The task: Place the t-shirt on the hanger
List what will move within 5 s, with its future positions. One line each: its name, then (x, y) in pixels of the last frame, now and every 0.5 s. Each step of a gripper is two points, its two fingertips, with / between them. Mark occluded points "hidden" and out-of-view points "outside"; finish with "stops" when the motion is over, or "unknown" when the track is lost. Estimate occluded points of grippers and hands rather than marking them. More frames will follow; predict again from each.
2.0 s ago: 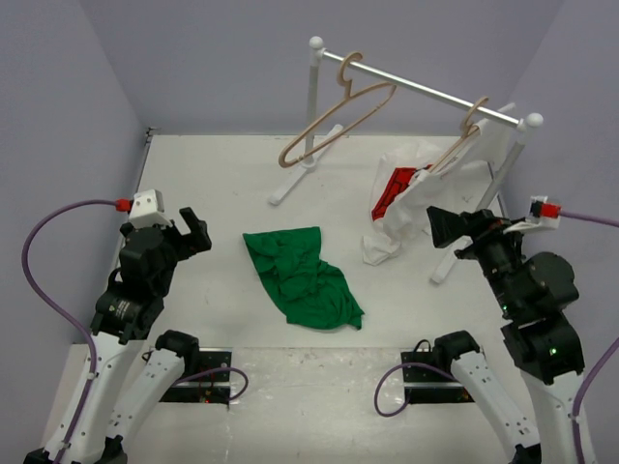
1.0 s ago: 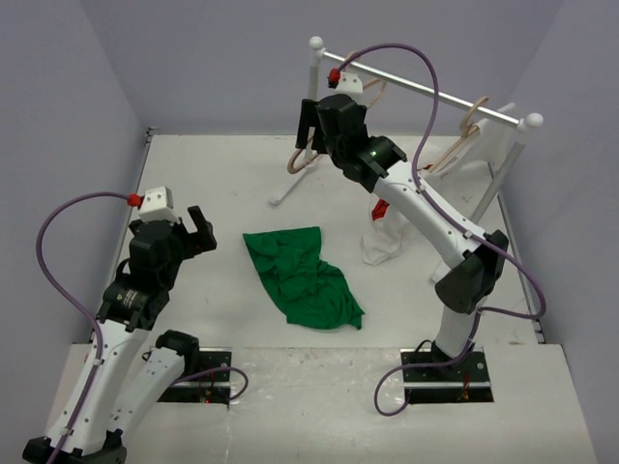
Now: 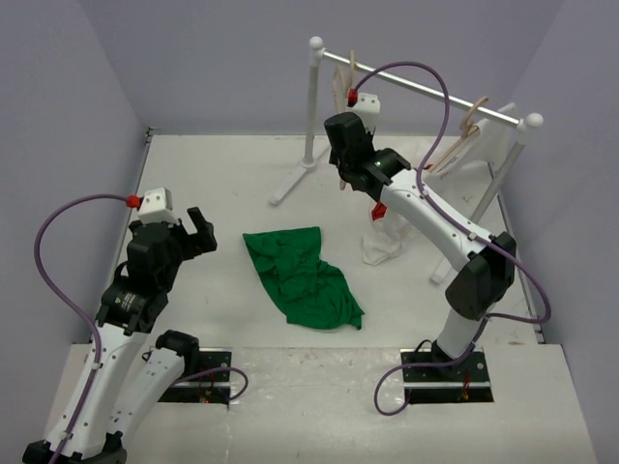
beige plastic hanger: (342, 118) (355, 119) (368, 122) (367, 153) (368, 178) (368, 192) (367, 203) (384, 198) (382, 200) (369, 204) (360, 206)
robot's left gripper: (174, 233)/(211, 225) (173, 232)/(211, 224) (175, 232)/(212, 224) (177, 232)/(213, 225) (235, 253)/(266, 250) (267, 273)/(287, 273) (283, 249)/(283, 249) (307, 192)/(310, 192) (246, 213)/(272, 209) (253, 253)/(264, 250) (270, 249)/(270, 249)
robot's right gripper: (342, 149)/(354, 151) (355, 149)/(356, 149) (368, 148)/(369, 148) (379, 160)/(380, 160) (393, 207)/(394, 207) (395, 227)/(396, 227) (391, 232)/(392, 231) (402, 227)/(403, 226) (401, 228)/(403, 228) (388, 232)/(389, 231) (385, 232)/(386, 232)

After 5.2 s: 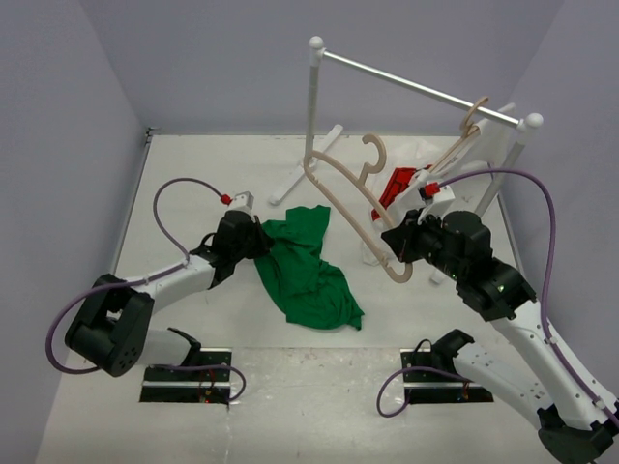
beige plastic hanger: (359, 207) (369, 208) (378, 208) (377, 210) (374, 212) (372, 213) (370, 214) (367, 215) (364, 217) (361, 225) (356, 240)
robot's left gripper: (272, 241)/(272, 241) (315, 216)/(315, 216) (321, 222)/(329, 225) (289, 238)/(296, 238) (282, 244)/(286, 244) (288, 240)/(291, 240) (288, 230)/(291, 230) (289, 231)/(292, 231) (294, 230)/(297, 230) (298, 221)/(298, 221) (287, 206)/(287, 206)
robot's right gripper: (384, 233)/(385, 233) (391, 233)/(393, 233) (397, 234)/(398, 233) (395, 234)/(396, 234) (392, 235)/(393, 235) (390, 236)/(392, 236) (388, 237)/(389, 236) (388, 237)/(389, 237) (384, 240)/(385, 240) (382, 246)/(383, 246) (385, 267)/(386, 267)

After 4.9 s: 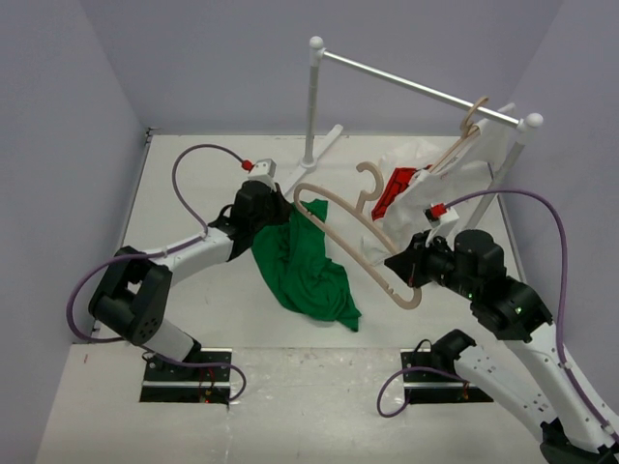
beige plastic hanger: (358, 236) (353, 251) (357, 248) (385, 237) (389, 235) (379, 242) (362, 246) (347, 236) (336, 232) (332, 236) (324, 223)
green t-shirt: (303, 264) (301, 262) (301, 262) (303, 264) (303, 264) (303, 264) (301, 262) (300, 261) (299, 261) (289, 254) (263, 226)
robot's left gripper: (291, 206)/(291, 206) (283, 198)/(283, 198) (283, 201)/(283, 201) (291, 216)/(293, 216) (285, 229)/(290, 229) (290, 231)/(290, 231) (284, 202)/(284, 202) (284, 208)/(284, 208) (283, 192)/(283, 192) (265, 174)/(265, 174) (275, 171)/(275, 171)
robot's right gripper: (386, 260)/(387, 260) (384, 273)/(384, 273) (388, 268)/(389, 267) (414, 262)/(415, 262) (418, 261)/(419, 261) (410, 265)/(411, 265) (388, 271)/(389, 271) (380, 256)/(381, 256) (364, 254)/(365, 253) (373, 261)/(373, 261) (365, 259)/(366, 258)

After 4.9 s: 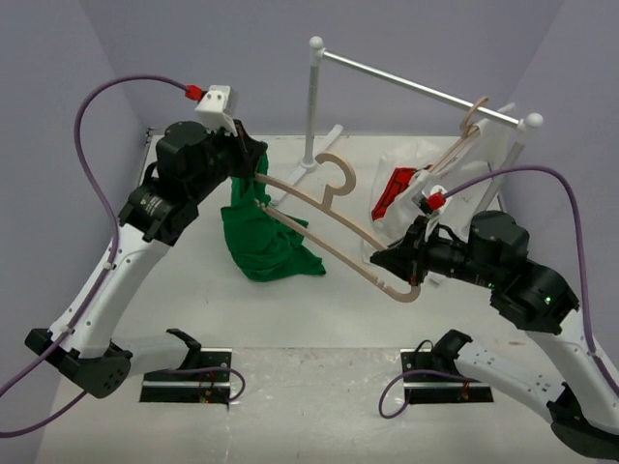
beige plastic hanger: (329, 225) (307, 212) (285, 198) (291, 194) (289, 209) (304, 214) (317, 218) (303, 226) (315, 240) (290, 225) (304, 231)
green t-shirt: (263, 226) (261, 224) (259, 221) (251, 226) (248, 235) (250, 237) (251, 238) (248, 242) stops
robot's left gripper: (265, 145)/(265, 145) (272, 185)/(272, 185) (270, 174)/(270, 174) (255, 166)/(255, 166) (257, 171)/(257, 171) (240, 172)/(240, 172) (254, 182)/(254, 182) (251, 180)/(251, 180) (243, 178)/(243, 178) (247, 179)/(247, 179) (244, 183)/(244, 183)
robot's right gripper: (371, 256)/(371, 255) (367, 237)/(368, 237) (313, 225)/(314, 224) (316, 220)/(317, 220) (314, 216)/(315, 216) (348, 256)/(349, 256) (347, 233)/(348, 233) (318, 230)/(319, 230) (348, 261)/(349, 260) (319, 241)/(320, 240) (338, 252)/(339, 251)

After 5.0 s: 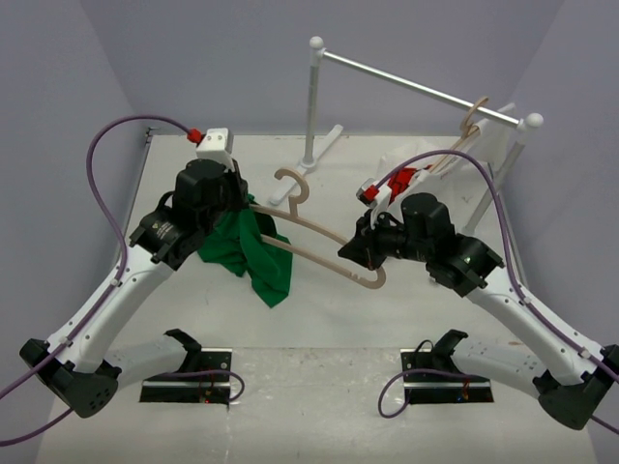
beige plastic hanger: (304, 231) (294, 210) (311, 219) (316, 188) (298, 157) (300, 178) (316, 191) (326, 195) (337, 199) (339, 201) (342, 204)
green t-shirt: (247, 244) (247, 243) (251, 237) (266, 211) (264, 167) (258, 183) (277, 191) (287, 197) (297, 203) (299, 204) (302, 205)
robot's left gripper: (245, 183)/(245, 183) (264, 189)/(264, 189) (238, 172)/(238, 172) (258, 176)/(258, 176) (307, 201)/(307, 201) (274, 198)/(302, 208) (212, 167)/(249, 161) (232, 158)/(254, 158) (245, 158)/(245, 158) (241, 194)/(266, 194) (248, 159)/(272, 168)
robot's right gripper: (340, 251)/(340, 251) (325, 231)/(326, 230) (342, 240)/(343, 239) (341, 207)/(342, 207) (317, 190)/(319, 190) (328, 212)/(329, 211) (354, 230)/(354, 229) (363, 238)/(364, 238) (372, 237)/(373, 236) (384, 225)/(385, 224) (378, 238)/(379, 237)

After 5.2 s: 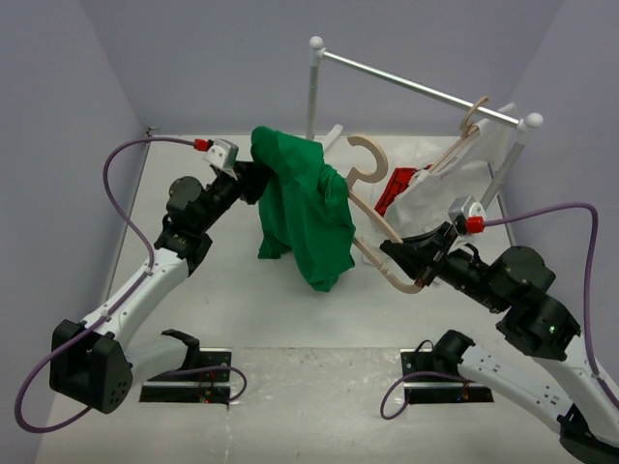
beige plastic hanger: (343, 205) (350, 198) (337, 199) (341, 176) (346, 157) (340, 161) (331, 170) (325, 177) (320, 181) (318, 184) (318, 186)
green t-shirt: (304, 206) (307, 201) (308, 207) (311, 180) (306, 163) (304, 168) (300, 177) (296, 185) (293, 190) (292, 193) (292, 195)
robot's left gripper: (266, 163)/(272, 167) (266, 178)/(266, 178) (304, 223)/(304, 223) (330, 248)/(330, 248) (289, 209)/(314, 216) (300, 169)/(310, 173) (308, 158)/(317, 161) (301, 146)/(301, 146) (295, 154)/(305, 157) (285, 153)/(301, 157) (288, 153)/(288, 153)
robot's right gripper: (382, 242)/(383, 241) (388, 232)/(389, 232) (372, 226)/(373, 225) (374, 212)/(375, 211) (377, 200)/(378, 200) (367, 204)/(368, 204) (361, 209)/(362, 208) (356, 213)/(357, 212) (350, 213)/(351, 213) (348, 214)/(349, 214) (346, 217)/(347, 216)

